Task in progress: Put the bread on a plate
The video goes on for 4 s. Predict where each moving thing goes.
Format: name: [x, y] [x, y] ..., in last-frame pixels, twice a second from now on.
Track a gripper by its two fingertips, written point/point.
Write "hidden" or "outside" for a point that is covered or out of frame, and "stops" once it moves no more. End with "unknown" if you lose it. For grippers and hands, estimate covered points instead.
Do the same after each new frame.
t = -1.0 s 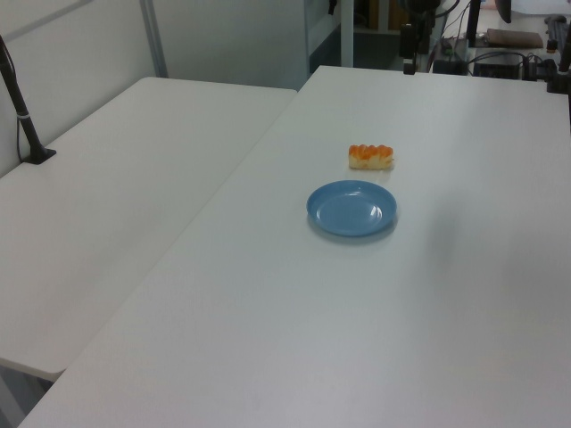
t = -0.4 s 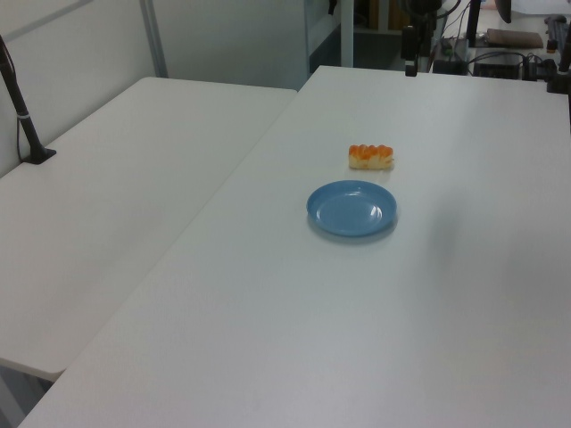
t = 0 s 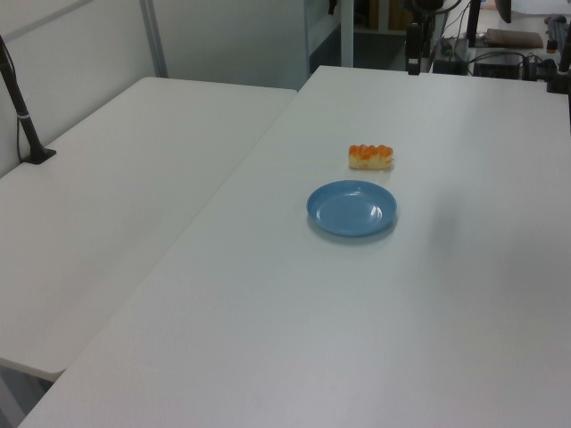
orange-topped bread roll: [371, 157] [371, 157] [371, 157] [371, 157] [368, 158] [357, 162] [348, 192] [344, 207] [344, 208]
gripper: [423, 58]/[413, 74] [403, 81]/[394, 98] [387, 123]/[378, 141] [379, 147]/[370, 165] [373, 158]/[367, 170] [360, 161]/[357, 172] [351, 193]/[346, 205] [347, 205]/[339, 221] [350, 164]/[338, 187]

